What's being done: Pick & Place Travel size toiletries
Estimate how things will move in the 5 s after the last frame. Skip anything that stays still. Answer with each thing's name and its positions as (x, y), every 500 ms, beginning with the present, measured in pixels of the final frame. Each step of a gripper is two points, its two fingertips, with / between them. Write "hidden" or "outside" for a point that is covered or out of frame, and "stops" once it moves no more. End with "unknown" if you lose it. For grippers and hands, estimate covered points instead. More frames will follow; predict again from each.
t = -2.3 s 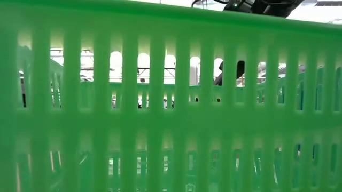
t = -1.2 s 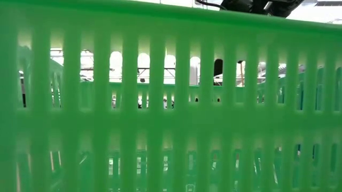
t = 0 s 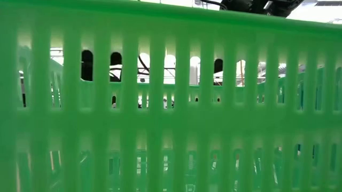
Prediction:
left gripper: (102, 112)/(115, 109) (104, 99)/(117, 97) (118, 63)/(130, 60) (127, 53)/(137, 49) (129, 65)/(138, 59) (131, 72)/(140, 67) (134, 74)/(143, 70) stops
right gripper: (203, 74)/(214, 74) (203, 74)/(214, 74) (191, 63)/(201, 64) (180, 53)/(190, 55) (171, 45)/(181, 48) (157, 46)/(168, 48) (156, 47)/(166, 49) stops

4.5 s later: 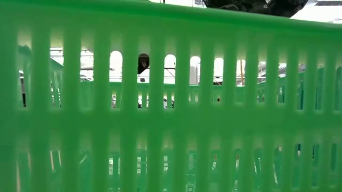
left gripper: (134, 76)/(142, 72) (134, 76)/(142, 72) (134, 67)/(143, 63) outside outside outside outside (63, 89)/(82, 87) (61, 118)/(83, 115) (65, 117)/(80, 115) (69, 109)/(77, 108)
right gripper: (158, 47)/(163, 49) (158, 47)/(163, 49) (168, 50)/(173, 53) (210, 74)/(216, 76) (230, 85)/(237, 85) (214, 71)/(226, 78) (205, 53)/(215, 59) (203, 40)/(216, 47) (203, 40)/(216, 47) (209, 30)/(222, 37) (216, 18)/(230, 26)

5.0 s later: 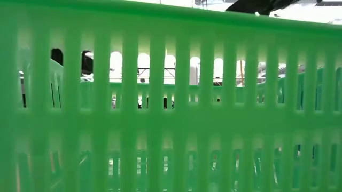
white and red toothpaste tube: hidden (81, 57) hidden hidden hidden hidden hidden hidden (145, 23) (146, 61) (152, 101)
left gripper: (69, 109)/(77, 108) (74, 59)/(85, 53) outside outside outside outside outside outside outside outside (107, 58)/(141, 56)
right gripper: (216, 18)/(230, 26) (243, 11)/(254, 22) (254, 4)/(266, 16) (285, 1)/(266, 15) (302, 5)/(292, 19) outside outside outside outside outside outside

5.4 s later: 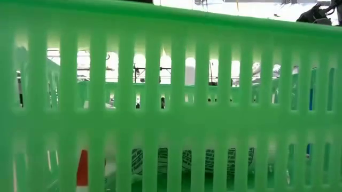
left gripper: (96, 43)/(136, 40) (75, 56)/(104, 52) (53, 69)/(72, 64) (53, 77)/(74, 72) (56, 109)/(80, 106) (61, 125)/(83, 123) (63, 127)/(83, 124) (65, 128)/(82, 126) (69, 128)/(79, 126) (69, 128)/(78, 126) (69, 125)/(78, 123)

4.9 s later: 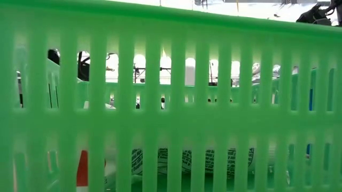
white and red toothpaste tube: (174, 144) (174, 144) (174, 144) (174, 144) (174, 144) (174, 144) (174, 144) (174, 144) (174, 144) (203, 151) (203, 151)
white toiletry tube: hidden hidden hidden (101, 74) (95, 64) hidden hidden (128, 48) (163, 91) hidden hidden
left gripper: (69, 128)/(78, 126) (69, 113)/(78, 111) (80, 99)/(90, 96) (88, 77)/(98, 72) (85, 60)/(96, 56) (87, 35)/(99, 33) (97, 31)/(112, 29) (116, 53)/(136, 53) (123, 61)/(142, 62) (110, 43)/(144, 42) (85, 32)/(118, 32)

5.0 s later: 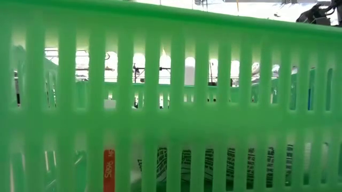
left gripper: (85, 32)/(118, 32) (88, 52)/(114, 51) (91, 72)/(111, 70) (95, 92)/(119, 90) (98, 113)/(120, 110) (102, 121)/(122, 118) (106, 124)/(124, 121) (108, 124)/(123, 122) (110, 124)/(123, 122) stops

